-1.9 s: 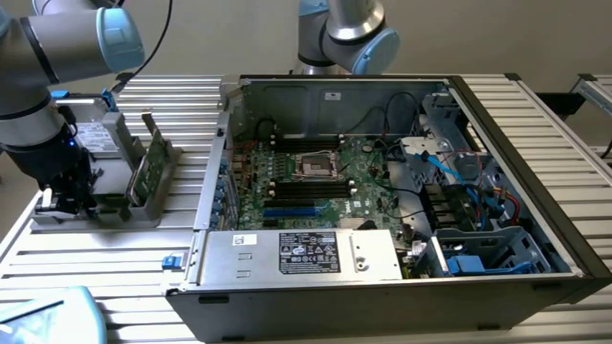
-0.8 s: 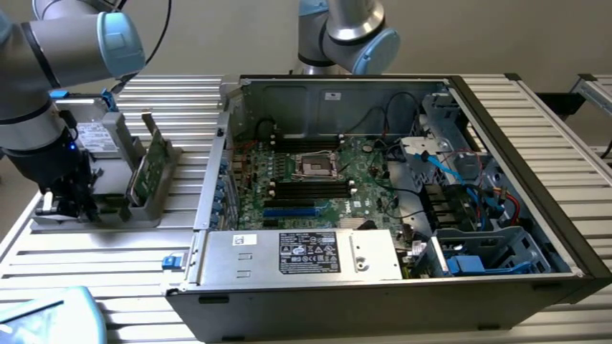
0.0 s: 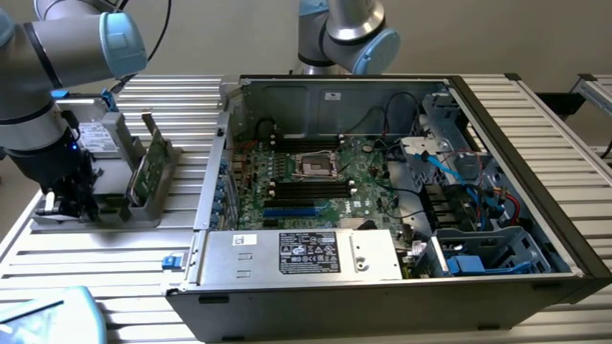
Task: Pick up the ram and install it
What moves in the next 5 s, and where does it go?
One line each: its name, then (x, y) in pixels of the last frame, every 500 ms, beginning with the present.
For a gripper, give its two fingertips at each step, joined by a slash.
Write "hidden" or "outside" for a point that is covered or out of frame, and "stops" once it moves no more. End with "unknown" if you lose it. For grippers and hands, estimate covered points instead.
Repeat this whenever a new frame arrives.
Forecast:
green RAM stick: (80, 211) (80, 211) (80, 211) (80, 211) (80, 211) (80, 211) (80, 211) (78, 210) (76, 208) (72, 203) (64, 195)
gripper: (89, 210)/(85, 220) (89, 209)/(85, 219) (89, 209)/(85, 219) (88, 212)/(86, 217) (87, 214)/(87, 215) (87, 214)/(87, 215) (87, 214)/(87, 215) (87, 213)/(86, 215) (84, 209)/(83, 211) (79, 203)/(78, 205) (73, 195)/(72, 196)

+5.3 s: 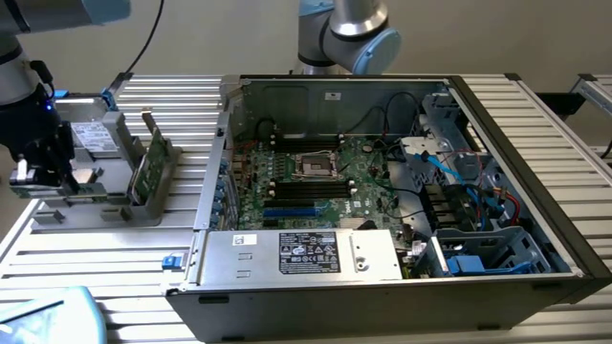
green RAM stick: (59, 190) (55, 183) (53, 177) (54, 174) (56, 174) (60, 176) (69, 174) (77, 168) (89, 162) (103, 158) (115, 153)
gripper: (70, 190)/(69, 192) (67, 182)/(66, 184) (66, 176)/(65, 178) (67, 172)/(66, 174) (70, 173)/(69, 175) (73, 175)/(72, 177) (83, 174)/(82, 176) (91, 168)/(90, 170) (102, 162)/(102, 164) (116, 157)/(115, 159) (129, 152)/(128, 154)

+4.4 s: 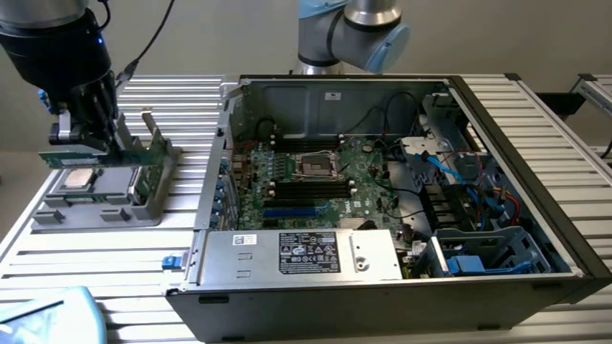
green RAM stick: (100, 159) (113, 154) (125, 150) (137, 146) (149, 141) (165, 139) (182, 137) (202, 137) (222, 137) (242, 138) (263, 143)
gripper: (113, 158)/(112, 160) (126, 153)/(125, 155) (139, 149)/(138, 151) (152, 145)/(152, 147) (166, 141)/(166, 143) (181, 137)/(181, 140) (198, 137)/(198, 139) (217, 136)/(217, 139) (237, 135)/(237, 137) (257, 137)/(257, 139) (277, 142)/(277, 144)

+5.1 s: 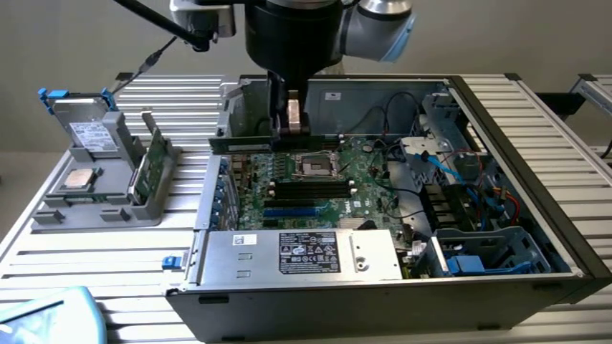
green RAM stick: (267, 144) (284, 148) (301, 152) (314, 154) (320, 157) (324, 158) stops
gripper: (280, 143)/(281, 145) (299, 147)/(299, 149) (314, 151)/(315, 153) (326, 153)/(327, 155) (333, 155)/(334, 158) (338, 157)/(338, 160) (337, 158)/(338, 160) (335, 158)/(336, 160) (333, 158)/(333, 160) stops

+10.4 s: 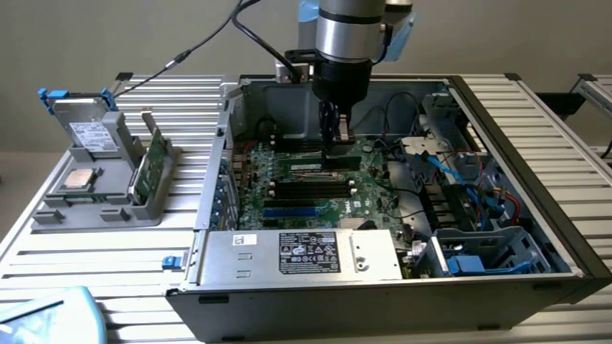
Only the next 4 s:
green RAM stick: (320, 164) (319, 165) (318, 166) (317, 166) (316, 169) (316, 171) stops

